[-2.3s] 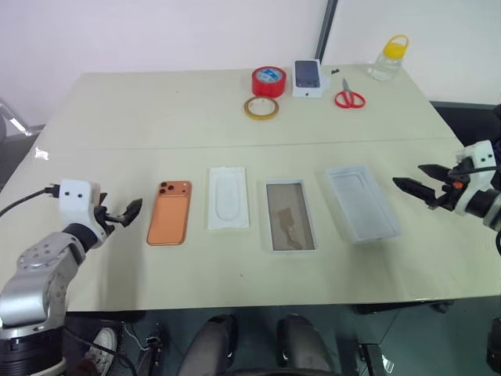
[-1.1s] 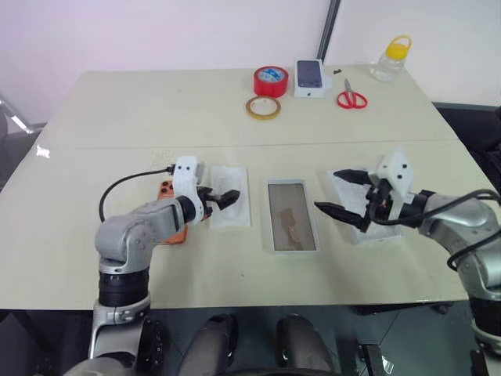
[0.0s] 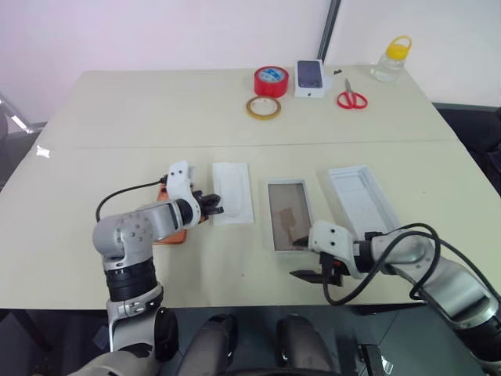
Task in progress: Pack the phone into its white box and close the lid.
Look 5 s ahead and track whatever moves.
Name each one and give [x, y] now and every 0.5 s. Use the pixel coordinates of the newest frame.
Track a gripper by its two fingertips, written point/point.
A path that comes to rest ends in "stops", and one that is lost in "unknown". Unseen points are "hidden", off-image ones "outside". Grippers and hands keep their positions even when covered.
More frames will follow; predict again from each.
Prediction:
orange phone: [171, 212] [171, 212] [171, 212] [171, 212] [171, 212] [171, 212] [171, 212] [171, 212] [167, 212] [172, 212] [181, 210]
white insert tray: [233, 193] [221, 176] [227, 170] [251, 182] [262, 193] [262, 196] [260, 196] [258, 193] stops
white box base: [291, 216] [273, 204] [262, 196] [262, 196] [262, 196] [262, 196] [260, 196] stops
left gripper: [221, 197]/[223, 210] [209, 180]/[212, 192] [215, 174]/[214, 184] [237, 184]/[234, 193] [256, 187]/[253, 194] [234, 187]/[217, 186] [213, 212]/[190, 197] [215, 226]/[193, 207] [176, 205]/[165, 205] [179, 211]/[162, 216] [192, 213]/[176, 220]
right gripper: [290, 273]/[293, 244] [265, 240]/[267, 235] [259, 224]/[263, 205] [277, 216]/[284, 189] [288, 210]/[297, 184] [273, 195]/[278, 183] [253, 184]/[255, 181] [248, 186]/[250, 183] [214, 207]/[214, 203] [193, 224]/[194, 220] [194, 225]/[195, 221]

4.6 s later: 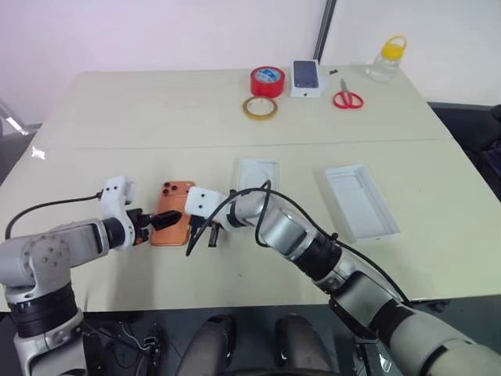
orange phone: [173, 212] [183, 209] [185, 208] [186, 207] [200, 201] [254, 184] [259, 185] [258, 190] [258, 191] [258, 191] [263, 202]
white box base: [258, 193] [258, 193] [258, 193] [258, 193] [258, 193] [258, 193] [258, 193] [258, 193] [258, 193] [258, 193] [264, 203]
left gripper: [182, 214]/[164, 219] [195, 213]/[179, 220] [189, 211]/[177, 217] [182, 209]/[176, 215] [191, 202]/[186, 207] [247, 184]/[242, 189] [254, 183]/[248, 188] [253, 179]/[248, 184] [214, 184]/[211, 187] [223, 186]/[221, 189] [240, 203]/[238, 205]
right gripper: [190, 227]/[191, 223] [195, 225]/[196, 221] [198, 223]/[199, 219] [201, 221]/[202, 217] [217, 208]/[219, 204] [273, 188]/[275, 186] [281, 189]/[283, 187] [284, 189]/[285, 187] [293, 187]/[294, 184] [281, 188]/[283, 185] [280, 203]/[282, 200]

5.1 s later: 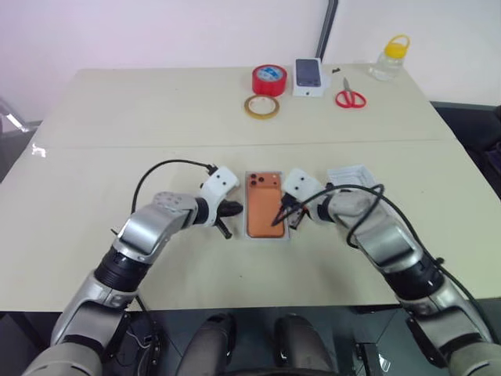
orange phone: [265, 204] [290, 227] [296, 230] stops
white box base: [265, 206] [290, 228] [296, 231] stops
white box lid: [363, 204] [363, 204] [363, 204] [363, 204] [363, 204] [363, 203] [346, 196] [276, 176] [251, 210] [272, 214] [271, 215]
left gripper: [243, 207]/[241, 209] [267, 227]/[265, 230] [272, 235]/[271, 237] [272, 228]/[270, 230] [265, 226]/[264, 228] [248, 215]/[247, 218] [245, 221]/[244, 225] [223, 189]/[221, 192] [227, 184]/[225, 187] [267, 200]/[265, 203] [277, 208]/[276, 210]
right gripper: [281, 207]/[283, 204] [309, 232]/[311, 229] [309, 228]/[311, 225] [313, 230]/[315, 227] [331, 217]/[335, 208] [333, 209]/[345, 183] [326, 206]/[333, 202] [265, 182]/[273, 183] [242, 196]/[250, 203] [286, 168]/[291, 173] [319, 190]/[327, 198]

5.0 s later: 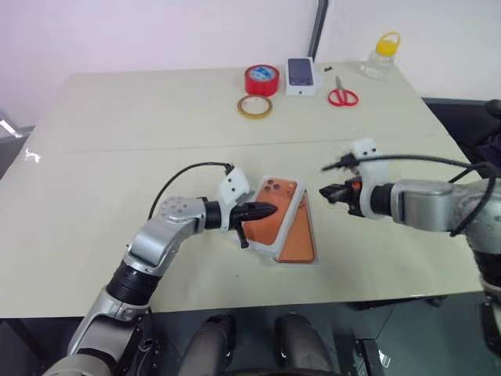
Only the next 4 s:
white box lid: [271, 215] [272, 215] [283, 219] [295, 222] [298, 224] stops
left gripper: [277, 208]/[276, 210] [232, 186]/[229, 189] [259, 212]/[258, 215] [268, 218]/[267, 220] [272, 222]/[270, 224] [271, 222]/[269, 225] [271, 218]/[270, 220] [273, 202]/[272, 204] [275, 214]/[273, 216]
right gripper: [319, 190]/[327, 198] [307, 210]/[308, 207] [308, 213]/[310, 210] [318, 215]/[319, 212] [319, 217]/[321, 214] [319, 218]/[321, 215] [322, 222]/[324, 219] [330, 226]/[331, 223] [315, 246]/[317, 243]

